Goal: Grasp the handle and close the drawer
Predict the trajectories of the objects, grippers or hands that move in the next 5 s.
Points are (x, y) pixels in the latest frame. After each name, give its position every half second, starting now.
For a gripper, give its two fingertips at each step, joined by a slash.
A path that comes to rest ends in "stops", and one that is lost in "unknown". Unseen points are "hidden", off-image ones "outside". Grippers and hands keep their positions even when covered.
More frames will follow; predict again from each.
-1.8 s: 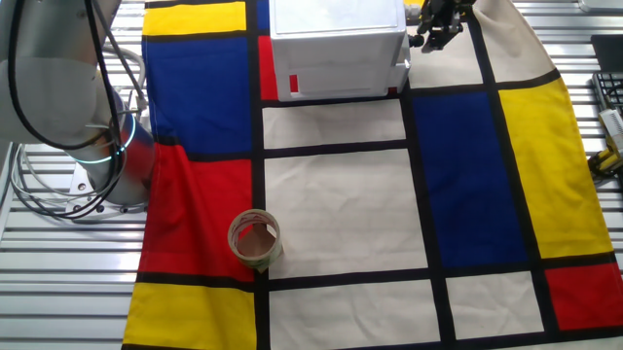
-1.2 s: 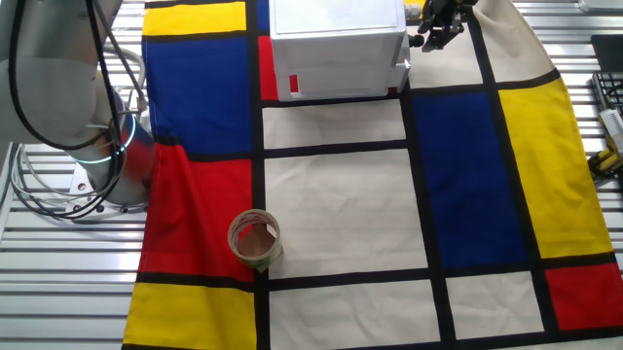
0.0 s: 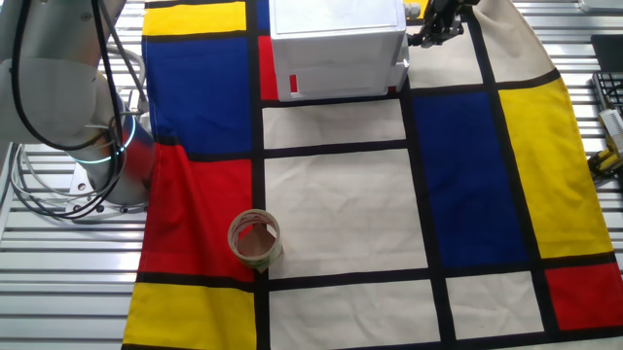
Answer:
white drawer with black knob: (353, 48) (352, 48) (352, 48) (351, 48) (349, 48) (347, 48) (344, 48) stops

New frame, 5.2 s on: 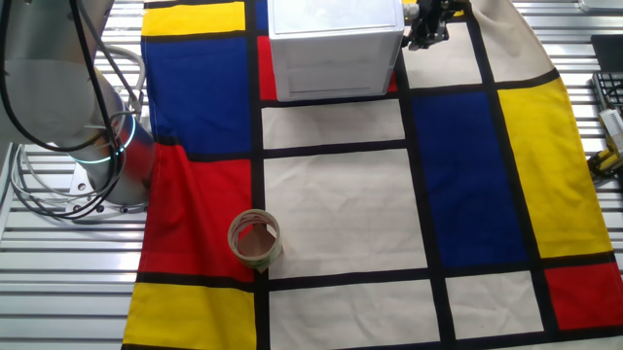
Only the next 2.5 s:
gripper: (409, 43)/(410, 46) (410, 37)/(413, 53) (415, 29)/(420, 55) (430, 20)/(439, 59) (438, 19)/(447, 58) (437, 25)/(446, 56)

